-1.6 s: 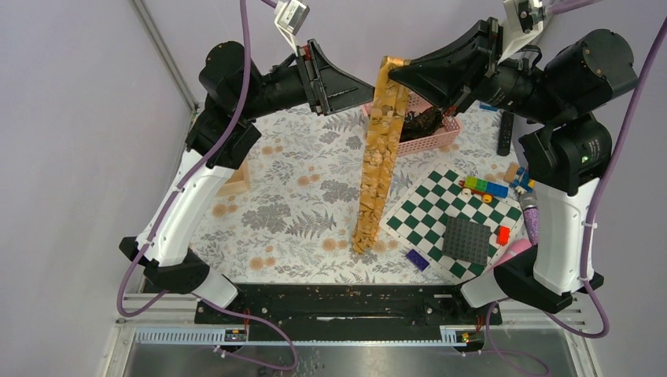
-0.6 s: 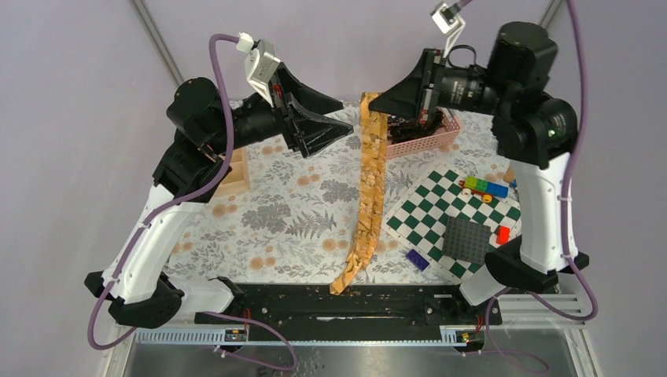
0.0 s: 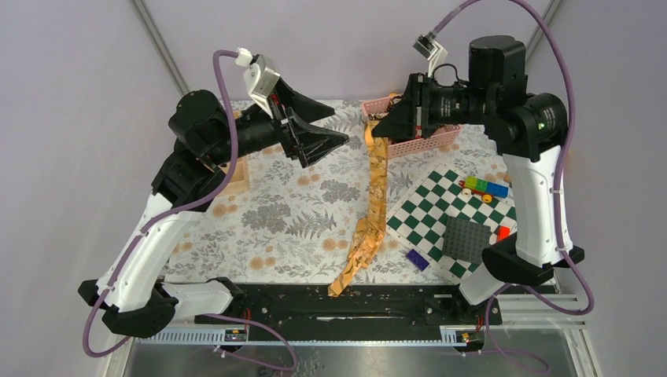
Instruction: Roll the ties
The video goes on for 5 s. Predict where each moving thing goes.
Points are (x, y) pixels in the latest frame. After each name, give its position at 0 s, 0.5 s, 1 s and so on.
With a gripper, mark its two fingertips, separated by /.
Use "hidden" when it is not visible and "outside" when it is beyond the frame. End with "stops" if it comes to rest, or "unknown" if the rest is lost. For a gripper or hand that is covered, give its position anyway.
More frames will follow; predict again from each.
orange patterned tie: (375, 212) (373, 214) (370, 216) (370, 216) (370, 216) (369, 216) (366, 203) (349, 162) (325, 128) (320, 115) (321, 109)
robot's left gripper: (335, 109)/(348, 133) (345, 107)/(352, 144) (367, 107)/(369, 142) (387, 127)/(386, 153) (389, 138)/(388, 152) (385, 147)/(385, 150) (383, 134)/(384, 134) (345, 42)/(346, 43) (312, 16)/(314, 16) (310, 6)/(312, 6) (305, 2)/(306, 3)
robot's right gripper: (372, 131)/(372, 131) (373, 133)/(373, 133) (368, 138)/(368, 138) (367, 139)/(367, 139) (367, 137)/(367, 137) (367, 136)/(367, 136) (374, 135)/(383, 124) (398, 155)/(420, 148) (371, 175)/(391, 171) (328, 167)/(346, 153) (316, 177)/(326, 162)

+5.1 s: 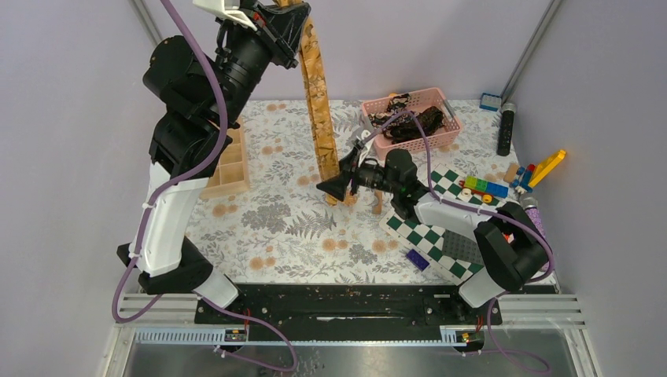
orange patterned tie: (320, 109) (318, 111) (316, 111) (315, 114) (319, 127) (336, 149) (359, 168) (382, 187) (394, 202) (395, 214) (396, 221)
robot's left gripper: (304, 1)/(306, 2) outside outside outside outside (255, 47)/(256, 47) (253, 96)/(253, 95) (278, 129)/(278, 128) (284, 151)/(285, 151) (281, 173)/(281, 172) (281, 184)/(282, 183)
robot's right gripper: (317, 185)/(325, 170) (318, 190)/(324, 179) (318, 193)/(322, 187) (317, 197)/(319, 195) (326, 196)/(326, 196) (398, 220)/(398, 220) (431, 219)/(431, 219) (448, 237)/(448, 237) (450, 244)/(450, 244) (453, 251)/(453, 251) (457, 258)/(457, 258)

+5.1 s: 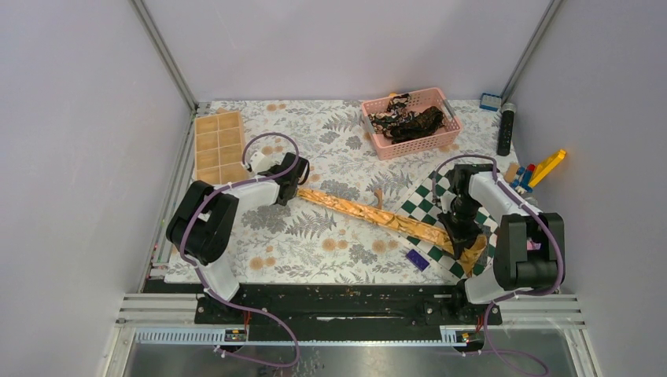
robot's left gripper: (283, 185)/(283, 184) (277, 195)/(290, 178) (263, 187)/(278, 166) (259, 163)/(281, 145) (268, 179)/(290, 165) (264, 177)/(286, 164) (264, 182)/(286, 169) (262, 184)/(284, 171) (264, 190)/(286, 177) (257, 188)/(275, 174) (266, 189)/(279, 178)
robot's right gripper: (459, 258)/(459, 258) (456, 246)/(482, 239) (446, 177)/(479, 179) (435, 159)/(461, 173) (396, 180)/(415, 189) (379, 195)/(394, 200) (382, 197)/(385, 197) (408, 162)/(429, 166) (399, 180)/(419, 185) (370, 196)/(386, 199) (372, 204)/(387, 207)

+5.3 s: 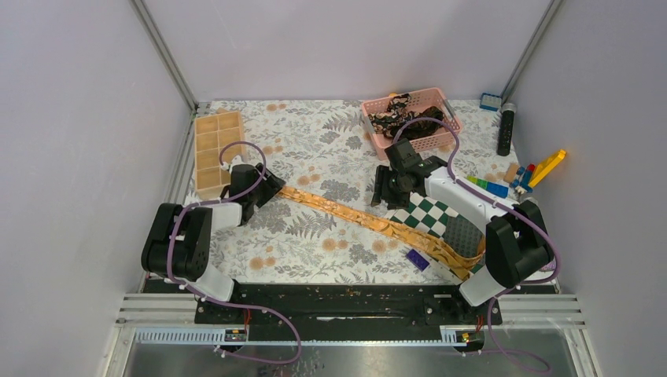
robot's left gripper: (271, 192)/(283, 182) (275, 189)/(280, 184) (277, 187)/(278, 186) (279, 185)/(279, 184) (282, 185)/(282, 185) (283, 190)/(284, 190) (285, 190)/(286, 190) (288, 192)/(289, 192) (289, 193)/(290, 193) (292, 195)/(293, 195) (290, 191)/(290, 191)
robot's right gripper: (372, 204)/(387, 207) (372, 204)/(387, 207) (372, 204)/(387, 207) (370, 206)/(384, 208) (352, 199)/(356, 200) (325, 198)/(326, 198) (295, 190)/(295, 190) (295, 201)/(295, 201) (291, 204)/(291, 204) (300, 191)/(304, 192) (323, 204)/(324, 204)

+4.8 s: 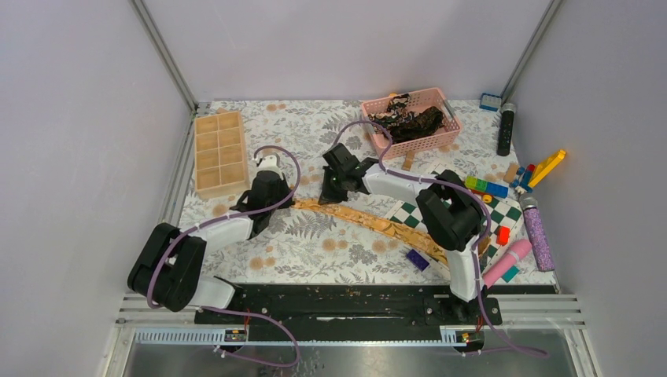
robot's left gripper: (291, 192)/(291, 192) (288, 188)/(289, 188) (291, 190)/(292, 190) (297, 197)/(297, 197) (296, 200)/(298, 201) (298, 201)/(300, 201) (295, 202)/(306, 203) (293, 202)/(311, 205) (295, 197)/(314, 200) (295, 193)/(315, 196) (294, 192)/(313, 194)
robot's right gripper: (320, 202)/(321, 202) (324, 207)/(324, 207) (323, 211)/(323, 211) (322, 210)/(323, 210) (325, 201)/(328, 202) (327, 201)/(331, 201) (327, 199)/(332, 200) (327, 196)/(332, 197) (327, 195)/(332, 196) stops

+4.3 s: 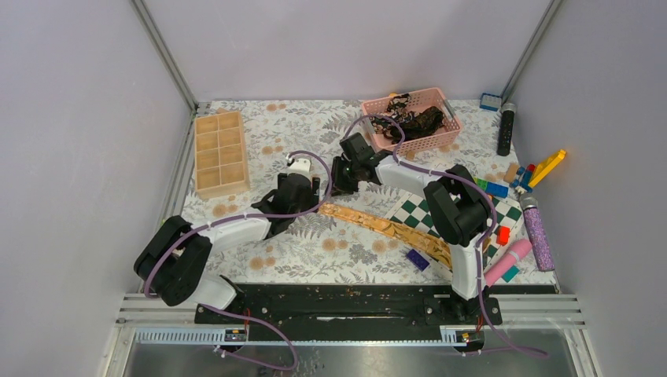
robot's left gripper: (295, 193)/(315, 196) (295, 193)/(315, 195) (266, 185)/(281, 179) (259, 193)/(259, 192) (268, 200)/(268, 199) (269, 201)/(269, 200) (272, 196)/(272, 196) (278, 195)/(278, 195) stops
robot's right gripper: (326, 193)/(332, 194) (324, 190)/(329, 192) (325, 191)/(329, 192) (307, 180)/(307, 180) (292, 193)/(292, 193) (284, 202)/(284, 202) (284, 202)/(284, 202) (283, 202)/(283, 202) (289, 201)/(289, 201) (299, 201)/(299, 201) (304, 202)/(304, 202)

